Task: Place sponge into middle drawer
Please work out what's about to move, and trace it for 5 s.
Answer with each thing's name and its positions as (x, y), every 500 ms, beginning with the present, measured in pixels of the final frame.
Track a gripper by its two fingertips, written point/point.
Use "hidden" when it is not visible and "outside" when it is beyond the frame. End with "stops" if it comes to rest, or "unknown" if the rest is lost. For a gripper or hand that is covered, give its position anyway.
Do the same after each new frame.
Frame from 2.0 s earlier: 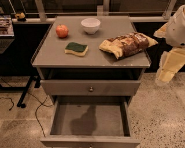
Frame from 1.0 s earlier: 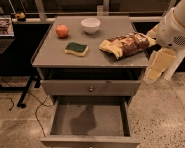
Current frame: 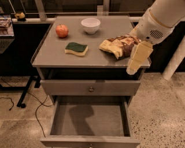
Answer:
robot gripper: (130, 72)/(128, 35) (122, 72)/(126, 38) (108, 61)/(113, 32) (101, 55)/(106, 29) (94, 49)/(99, 26) (88, 45)/(93, 24) (83, 45)/(88, 26) (83, 49)/(87, 31) (82, 55)/(86, 38) (81, 56)/(85, 38) (77, 57)/(82, 40)

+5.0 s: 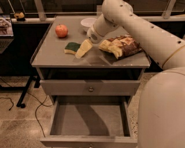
green and yellow sponge: (76, 49) (76, 49) (76, 49) (76, 48) (75, 48) (76, 50) (79, 52) (82, 59) (84, 67) (85, 69) (86, 76)
robot gripper: (77, 57)/(82, 40) (76, 57)/(81, 42) (78, 55)/(81, 45) (78, 54)/(81, 47) (77, 54)/(80, 47) (79, 55)/(82, 48) (82, 59)/(85, 50) (85, 67)/(89, 56) (87, 76)/(92, 64) (88, 78)/(93, 66) (88, 85)/(95, 73)

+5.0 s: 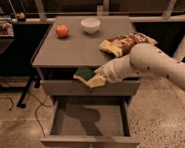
green and yellow sponge: (86, 76) (91, 85) (96, 93) (98, 96) (98, 99) (98, 103) (101, 108) (103, 110) (105, 112) (106, 114) (107, 116)
robot gripper: (88, 85)/(95, 73) (92, 94)/(99, 82) (97, 103)/(104, 90) (99, 106)/(106, 94) (98, 108)/(106, 97) (99, 112)/(106, 101) (102, 117)/(108, 106) (103, 118)/(110, 109) (105, 120)/(111, 111) (106, 121)/(113, 113) (107, 123)/(114, 115)

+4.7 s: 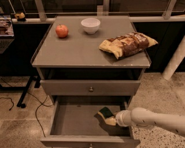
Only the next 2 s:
green and yellow sponge: (107, 115) (107, 117) (108, 119) stops
robot gripper: (106, 122)/(113, 114) (107, 124)/(114, 116) (108, 126)/(114, 118) stops

